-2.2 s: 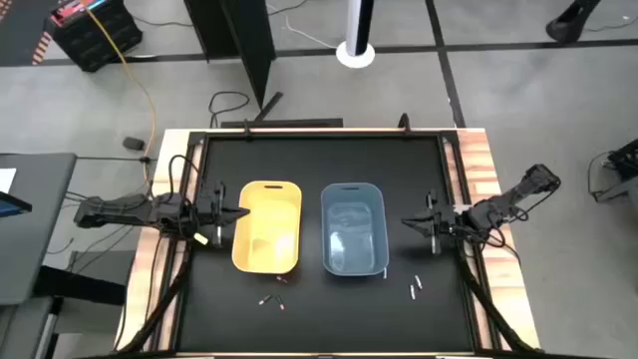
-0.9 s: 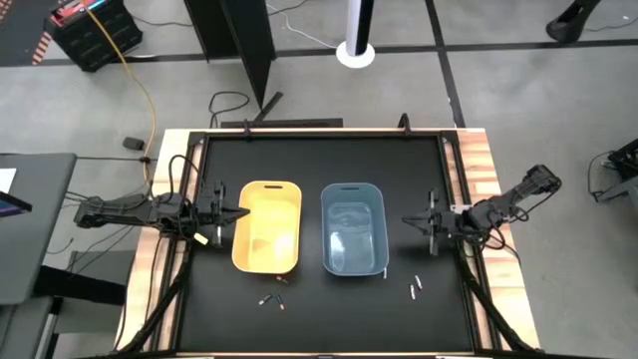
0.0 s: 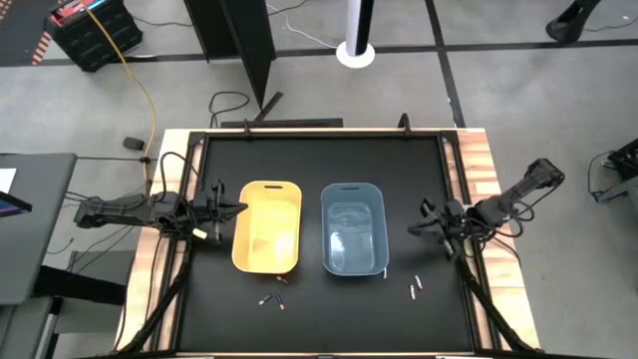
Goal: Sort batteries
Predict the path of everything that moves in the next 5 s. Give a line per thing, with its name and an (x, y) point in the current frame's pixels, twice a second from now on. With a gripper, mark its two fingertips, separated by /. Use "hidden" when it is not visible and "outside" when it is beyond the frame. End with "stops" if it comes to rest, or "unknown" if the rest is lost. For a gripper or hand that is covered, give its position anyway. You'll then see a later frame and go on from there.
right gripper: (407, 228)/(408, 230) (413, 245)/(415, 248) (415, 272)/(419, 282) (415, 274)/(420, 284) (415, 277)/(421, 286) (415, 278)/(421, 288) (416, 280)/(420, 286) (414, 279)/(417, 284) (410, 277)/(413, 282) (375, 245)/(377, 250) (388, 262)/(392, 271)

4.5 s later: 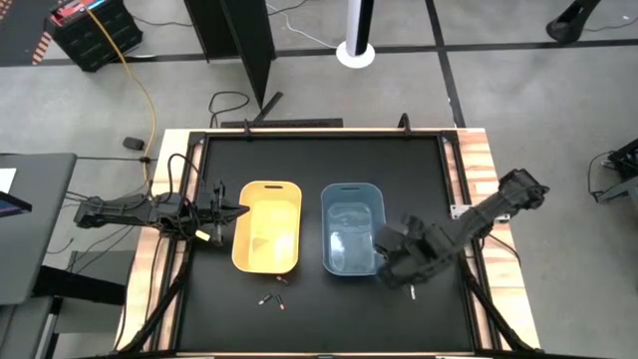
silver battery: (413, 292) hidden hidden hidden hidden hidden hidden hidden hidden hidden (365, 233)
left gripper: (250, 207)/(250, 209) (250, 207)/(250, 209) (250, 207)/(250, 209) (250, 207)/(250, 209) (250, 207)/(250, 209) (250, 207)/(250, 209) (247, 206)/(247, 208) (244, 205)/(244, 207) (257, 209)/(257, 211) (273, 222)/(273, 226) (269, 248)/(265, 263)
right gripper: (375, 245)/(377, 250) (388, 262)/(392, 271) (401, 278)/(407, 291) (406, 287)/(414, 300) (408, 287)/(415, 297) (409, 288)/(414, 294) (407, 285)/(411, 290) (405, 281)/(408, 286) (399, 265)/(402, 270) (384, 245)/(386, 250) (366, 227)/(366, 235)

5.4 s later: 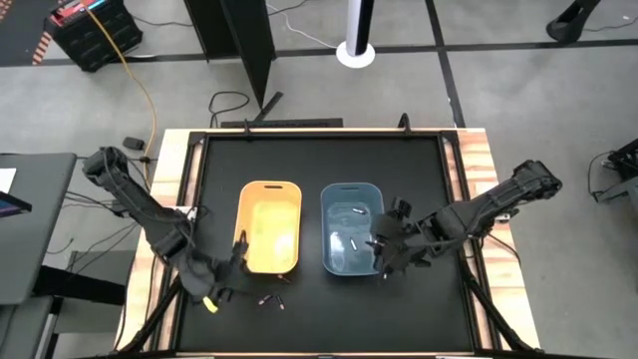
black and copper battery: (265, 299) (265, 299) hidden hidden hidden hidden hidden hidden (264, 278) (267, 244) (269, 237)
left gripper: (258, 276)/(250, 295) (263, 290)/(253, 310) (268, 289)/(259, 308) (271, 288)/(262, 307) (269, 292)/(264, 304) (267, 296)/(265, 302) (267, 299)/(265, 304) (265, 298)/(263, 304) (265, 276)/(263, 281) (266, 238)/(264, 245) (266, 238)/(262, 249)
right gripper: (368, 227)/(365, 242) (384, 238)/(376, 257) (391, 245)/(384, 265) (393, 247)/(386, 267) (393, 247)/(386, 267) (393, 247)/(386, 267) (393, 247)/(386, 267) (393, 247)/(386, 267) (394, 249)/(387, 269) (399, 257)/(391, 275) (400, 265)/(389, 280)

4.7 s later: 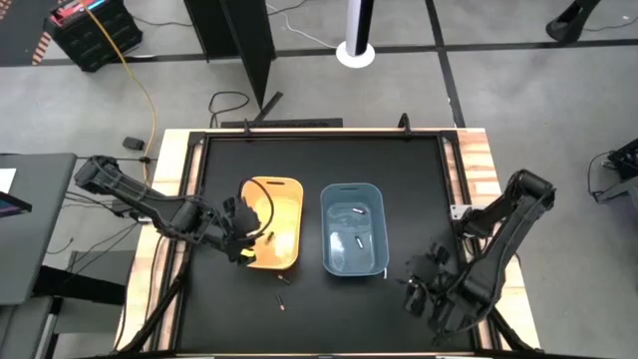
blue plastic bin: (354, 229) (354, 229) (354, 230) (356, 228) (363, 221) stops
silver battery: (359, 210) (359, 210) (359, 211) (360, 211) (377, 211) (382, 213) (374, 213) stops
silver battery: (359, 241) (359, 241) (359, 242) (360, 241) (370, 236) (377, 233) stops
left gripper: (266, 228)/(264, 237) (265, 244)/(260, 257) (264, 258)/(256, 275) (261, 267)/(255, 283) stops
right gripper: (404, 262)/(395, 279) (397, 266)/(385, 280) (392, 268)/(377, 279) (391, 265)/(376, 276) (391, 264)/(376, 274) (390, 265)/(375, 275) (389, 266)/(375, 276) (388, 267)/(376, 276) (385, 271)/(379, 276) stops

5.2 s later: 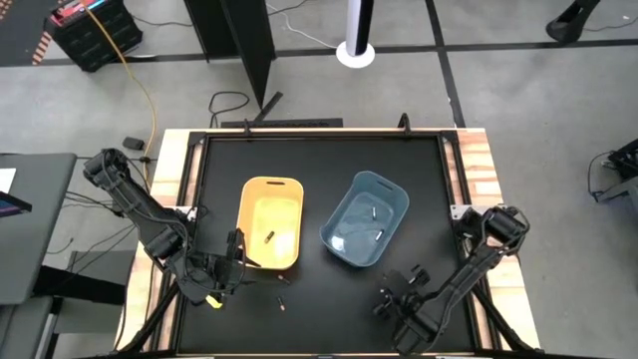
left gripper: (261, 266)/(255, 282) (266, 273)/(259, 289) (275, 286)/(267, 301) (281, 291)/(273, 306) (284, 293)/(277, 308) (284, 293)/(277, 308) (284, 293)/(277, 308) (283, 294)/(278, 307) (282, 295)/(278, 306) (282, 297)/(279, 305) (281, 293)/(279, 299)
right gripper: (386, 273)/(382, 276) (382, 262)/(378, 265) (368, 231)/(363, 234) (366, 211)/(356, 218) (369, 199)/(353, 214) stops

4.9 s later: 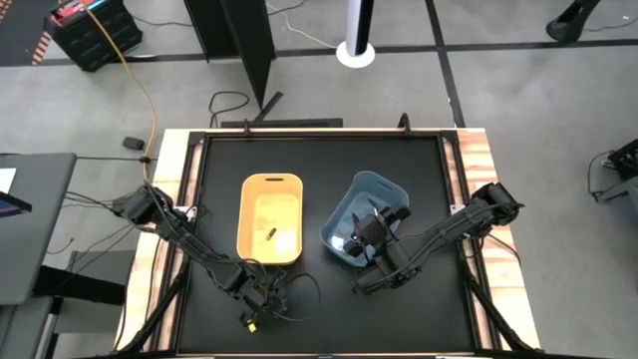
black and copper battery: (270, 234) (271, 232) (271, 231) (271, 231) (271, 229) (271, 225) stops
black and copper battery: hidden (282, 270) (279, 256) (274, 237) (274, 234) (274, 230) (273, 226) (274, 227) (274, 227) (275, 230) (279, 235)
left gripper: (281, 298)/(279, 304) (283, 274)/(281, 280) (283, 268)/(279, 278) (282, 268)/(275, 284) (286, 272)/(279, 287) (289, 273)/(282, 288) (289, 272)/(282, 287) (288, 273)/(281, 287) (287, 274)/(277, 286) stops

